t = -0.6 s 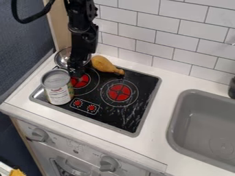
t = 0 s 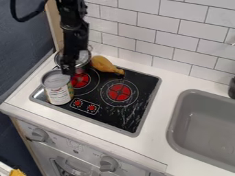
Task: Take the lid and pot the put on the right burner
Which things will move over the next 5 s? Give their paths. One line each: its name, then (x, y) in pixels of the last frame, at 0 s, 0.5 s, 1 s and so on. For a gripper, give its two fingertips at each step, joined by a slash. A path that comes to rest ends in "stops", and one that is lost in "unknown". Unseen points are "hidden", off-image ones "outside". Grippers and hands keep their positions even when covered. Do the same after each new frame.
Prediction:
silver pot lid: (73, 58) (73, 58) (73, 58) (73, 58) (73, 58) (74, 58) (75, 44) (100, 70) (111, 106) (114, 115) (116, 115)
black robot gripper: (67, 75)/(73, 73) (67, 70)/(74, 67) (66, 66)/(74, 61) (67, 62)/(74, 57) (70, 63)/(74, 60) (71, 63)/(75, 60) (72, 46)/(76, 43) (97, 77)/(101, 74) (108, 113)/(113, 110) (111, 122)/(115, 118) (110, 121)/(117, 114)

